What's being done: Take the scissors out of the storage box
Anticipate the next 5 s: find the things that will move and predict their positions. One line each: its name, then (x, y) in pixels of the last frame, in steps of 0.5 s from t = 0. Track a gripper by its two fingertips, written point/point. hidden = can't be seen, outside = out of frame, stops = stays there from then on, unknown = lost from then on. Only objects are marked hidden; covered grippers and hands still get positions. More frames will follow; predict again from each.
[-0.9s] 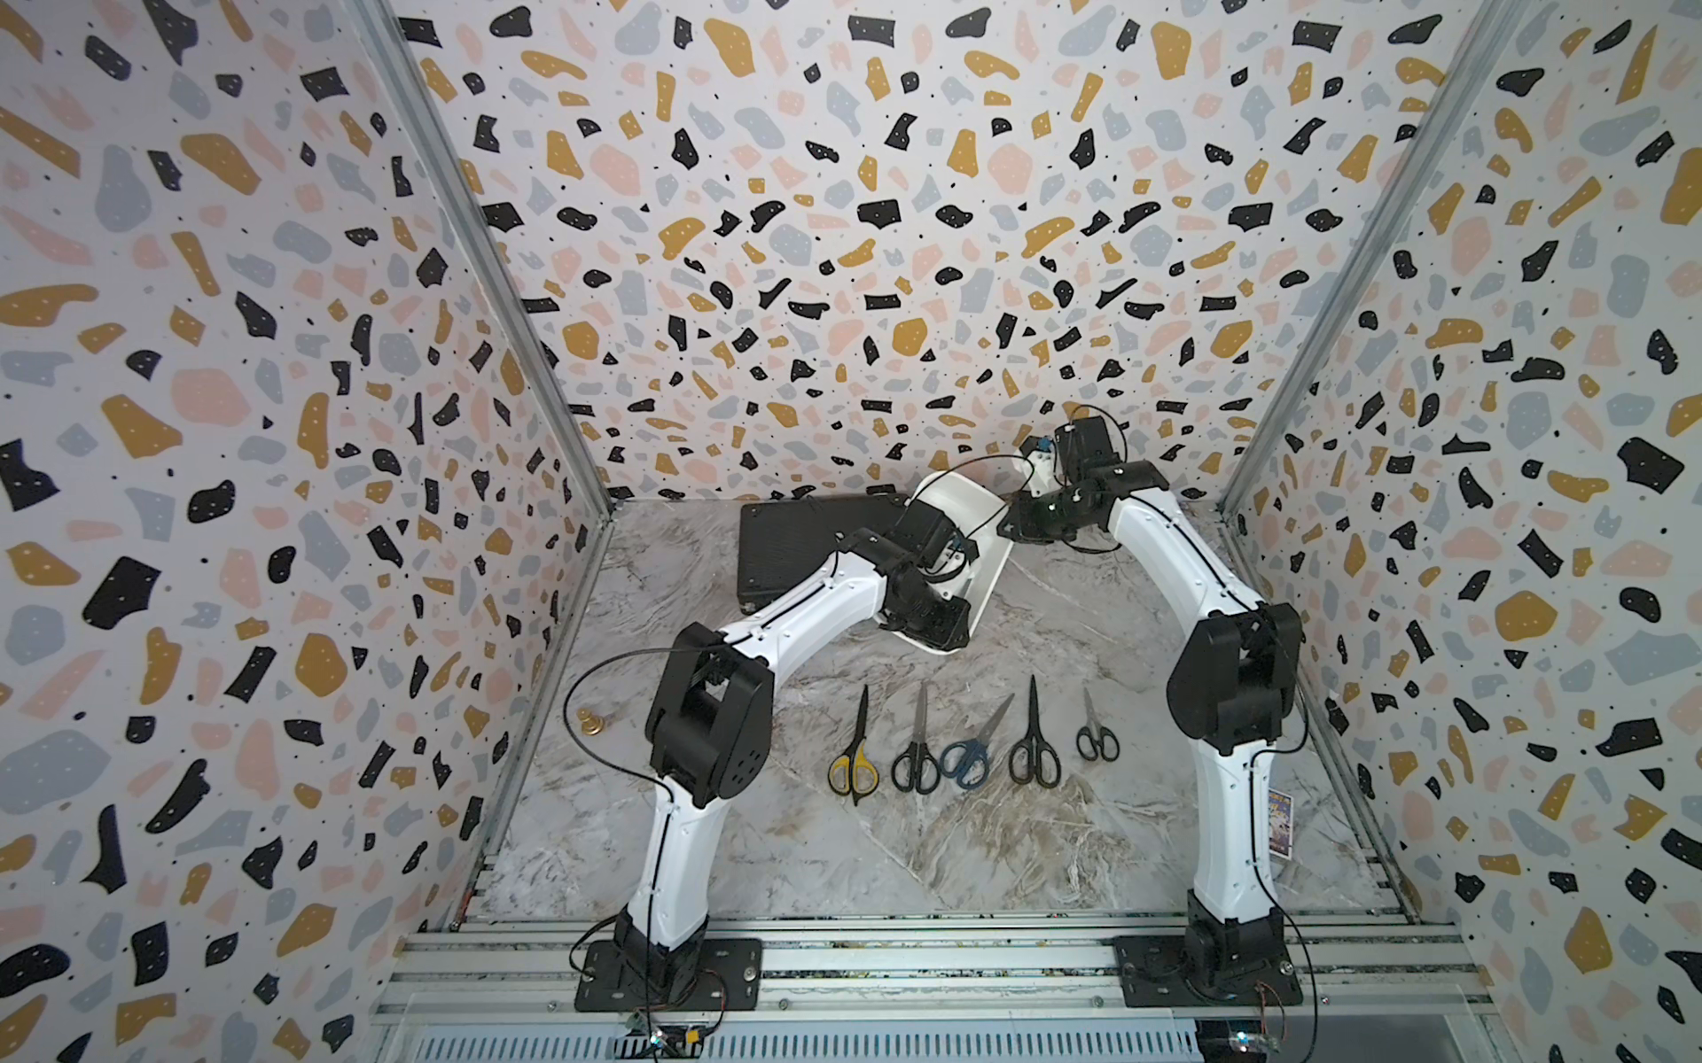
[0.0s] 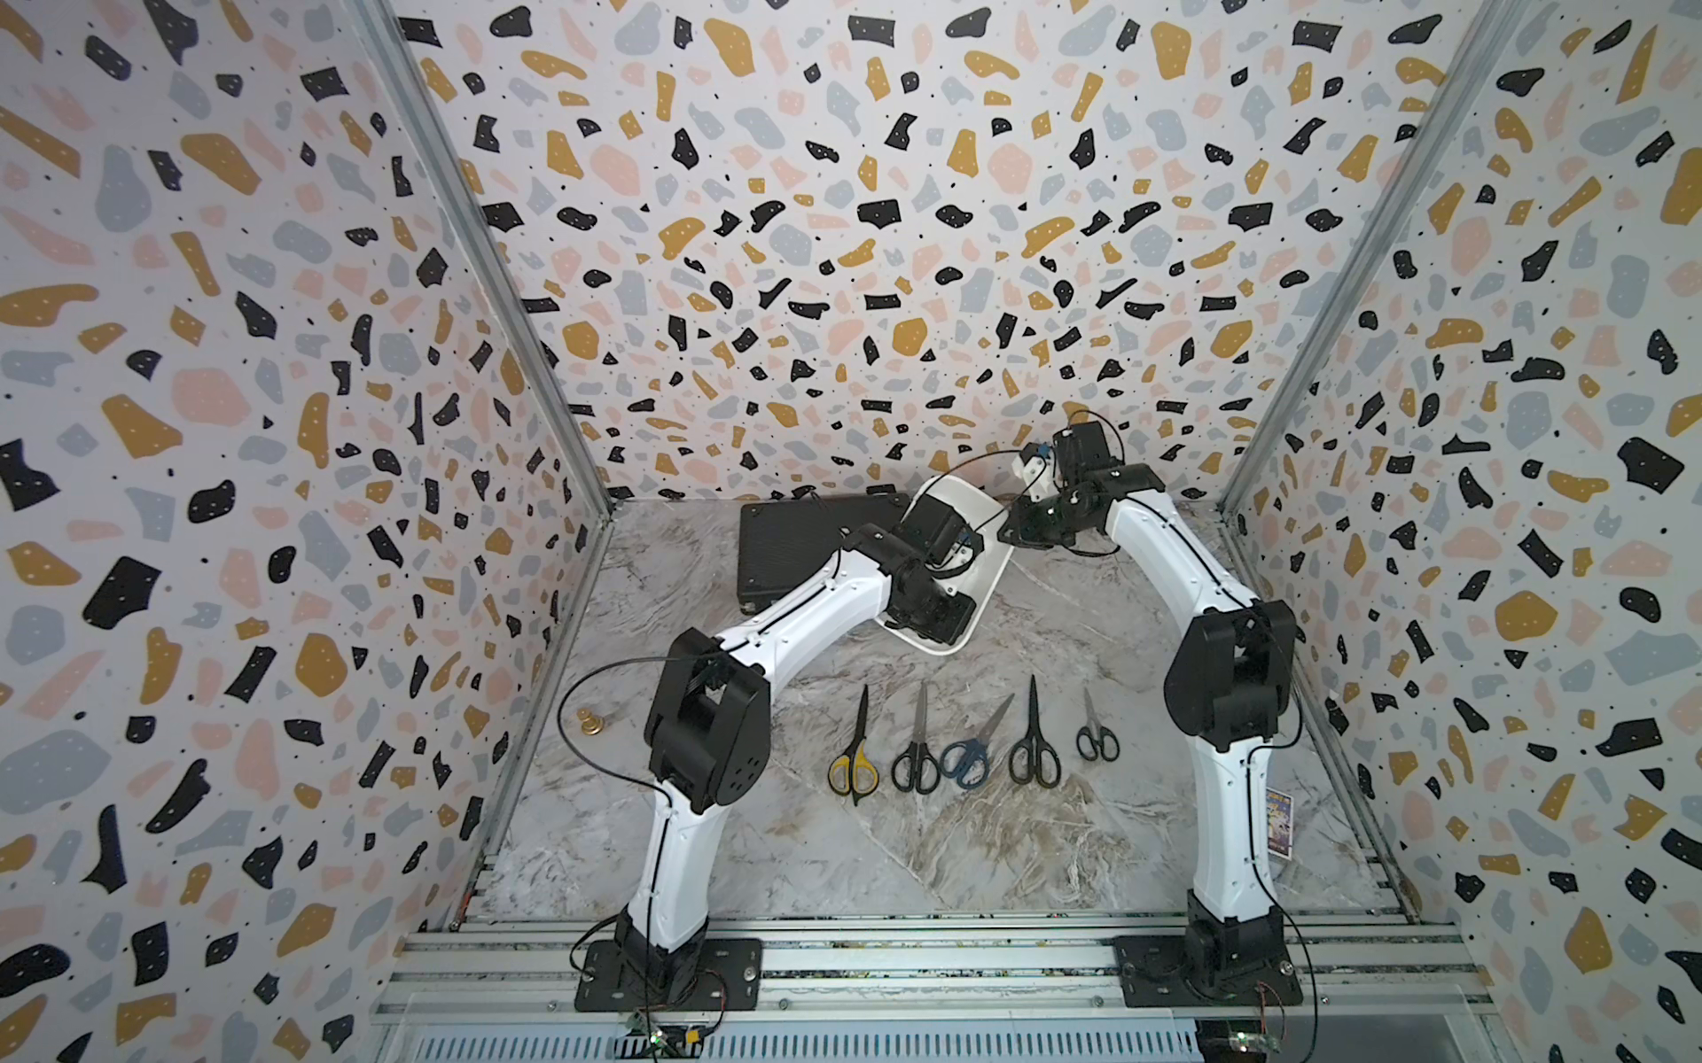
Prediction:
white storage box: (952, 563) (975, 573) (998, 583) stops
small black-handled scissors: hidden hidden (787, 670) (782, 702) (787, 733) (790, 752) (790, 752) (790, 752) (790, 752) hidden hidden
left gripper: (947, 638)/(960, 627) (877, 658)/(889, 654) (806, 679)/(817, 680) (786, 714)/(798, 717) (785, 743)/(798, 746) (785, 751)/(803, 755) (824, 736)/(849, 743) (917, 741)/(943, 747) (957, 767)/(980, 757) stops
right gripper: (1003, 529)/(1008, 539) (1033, 536)/(1037, 548) (1063, 543)/(1066, 556) (1073, 531)/(1072, 549) (1076, 525)/(1074, 543) (1076, 522)/(1073, 540) (1081, 532)/(1078, 551) (1097, 554)/(1095, 573) (1114, 565)/(1111, 585) stops

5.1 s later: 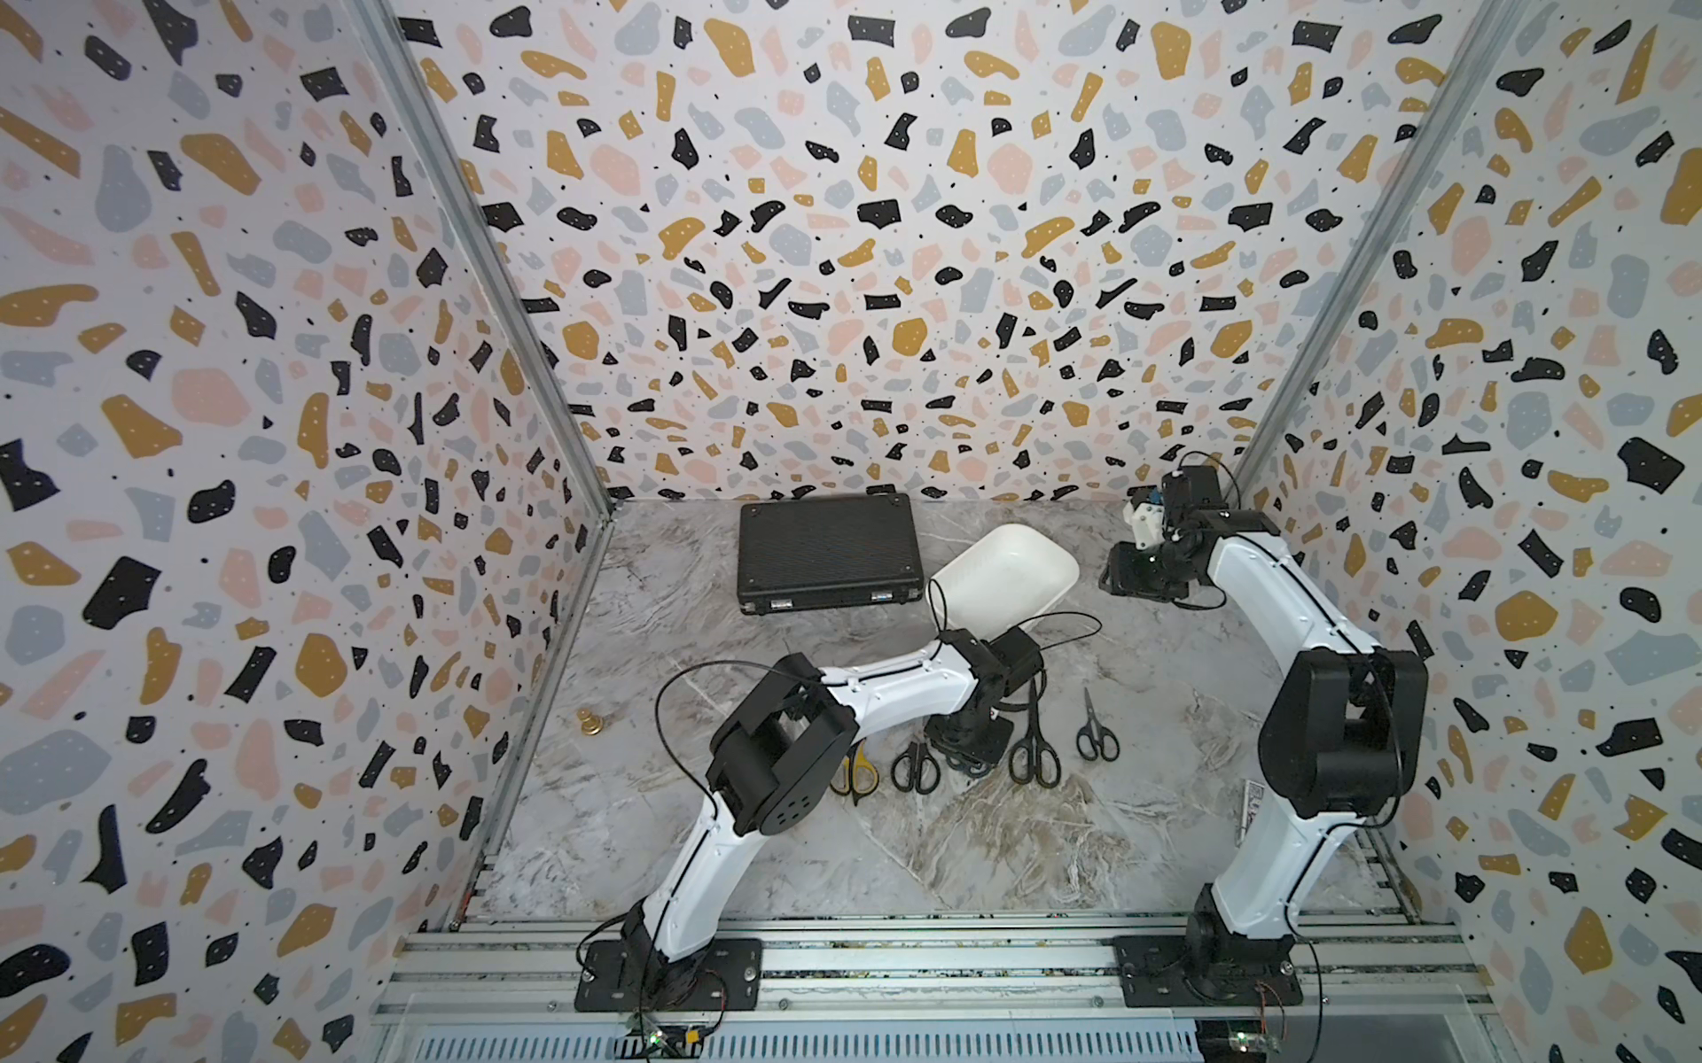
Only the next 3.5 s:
left gripper: (963, 757)/(981, 760) (952, 755)/(971, 757) (960, 760)/(979, 760) (968, 741)/(995, 744) (804, 632)/(805, 600) (750, 670)/(748, 640) (758, 704)/(758, 672) (766, 707)/(763, 672)
right gripper: (1106, 566)/(1104, 585) (1109, 566)/(1106, 587) (1112, 566)/(1109, 585) (1112, 566)/(1109, 585) (1129, 583)/(1129, 615) (1132, 654)/(1132, 686) (1130, 670)/(1128, 702) (1120, 672)/(1117, 702)

